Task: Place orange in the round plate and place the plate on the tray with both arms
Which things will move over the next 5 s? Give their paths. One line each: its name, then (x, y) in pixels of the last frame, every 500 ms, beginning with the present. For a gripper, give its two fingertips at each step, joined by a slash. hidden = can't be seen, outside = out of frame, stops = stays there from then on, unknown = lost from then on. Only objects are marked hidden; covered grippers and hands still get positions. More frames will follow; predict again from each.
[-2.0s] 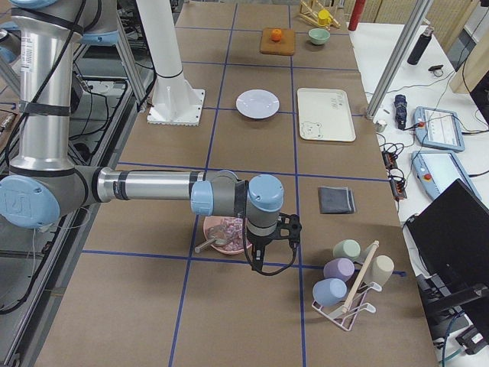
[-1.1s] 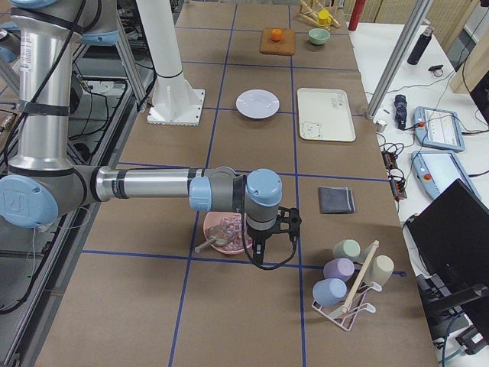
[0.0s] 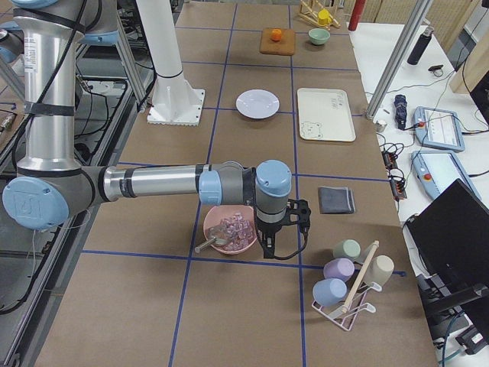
orange: (277, 35) (277, 35) (277, 35) (277, 35) (277, 35) (277, 35) (277, 35) (283, 36) (286, 49) (285, 64) (268, 86)
robot's left gripper: outside (281, 8)/(281, 15) (280, 23)/(280, 30) (278, 29)/(278, 36) (276, 31)/(276, 38) (275, 33)/(275, 40) (275, 34)/(274, 40) (281, 35)/(281, 40) (296, 40)/(298, 46) (282, 64)/(287, 70) (267, 86)/(271, 93)

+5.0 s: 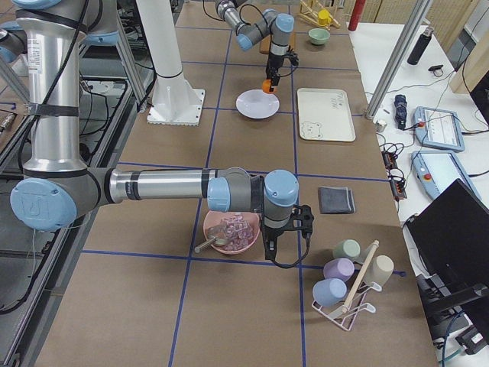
orange: (268, 86) (265, 92) (261, 98) (258, 102) (258, 102) (258, 102) hidden hidden (258, 102) stops
robot's left gripper: (267, 86)/(271, 93) (260, 97)/(263, 104) (258, 99)/(261, 106) (259, 97)/(262, 107) (268, 83)/(271, 91) (287, 55)/(291, 62) (298, 31)/(303, 38) (302, 18)/(305, 26) (303, 15)/(307, 22) stops
robot's right gripper: (269, 228)/(269, 254) (269, 227)/(269, 253) (269, 227)/(269, 253) (271, 225)/(272, 251) (283, 206)/(283, 232) (299, 146)/(299, 168) (293, 113)/(290, 131) (278, 103)/(273, 122) (271, 103)/(266, 121) (264, 102)/(260, 119) (261, 104)/(257, 121)

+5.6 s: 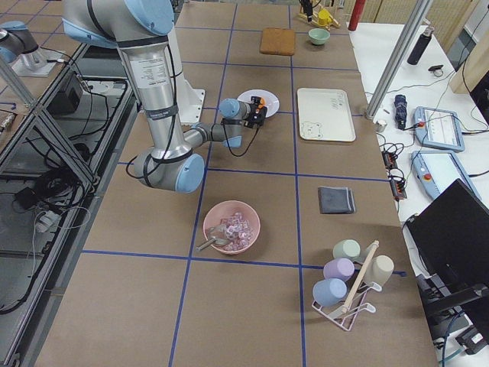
orange: (258, 102) (258, 102) (258, 102) (259, 101) (260, 98) (263, 94) (268, 89) (272, 84) (291, 84) (318, 90) (329, 102)
white round plate: (258, 104) (258, 104) (258, 104) (258, 103) (260, 99) (262, 95) (265, 90) (269, 85) (287, 85) (314, 90) (322, 104)
robot's right gripper: (261, 105)/(256, 122) (261, 103)/(256, 119) (261, 102)/(256, 118) (260, 101)/(255, 118) (261, 99)/(257, 114) (262, 100)/(260, 107) (262, 100)/(262, 102) (266, 93)/(265, 94) (283, 88)/(282, 89) (310, 96)/(309, 96) (318, 107)/(317, 107)

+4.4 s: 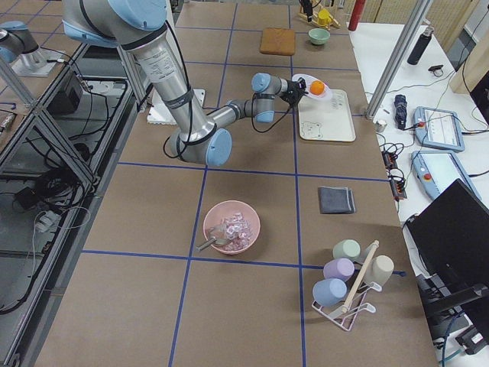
orange: (317, 88) (327, 101) (329, 105) stops
white round plate: (313, 88) (321, 102) (322, 107) stops
robot's left gripper: (303, 15)/(307, 23) (303, 16)/(307, 24) (304, 15)/(308, 23) (304, 15)/(308, 23) (302, 15)/(306, 23) (293, 8)/(293, 16) outside/(276, 4) outside/(268, 2) stops
robot's right gripper: (307, 94)/(306, 95) (318, 106)/(317, 106) (319, 110)/(318, 112) (316, 116)/(310, 128) (314, 132)/(311, 148) (300, 180)/(304, 199) (276, 232)/(283, 258) (256, 248)/(259, 277) (252, 250)/(253, 279) (257, 242)/(258, 270) (259, 240)/(260, 267)

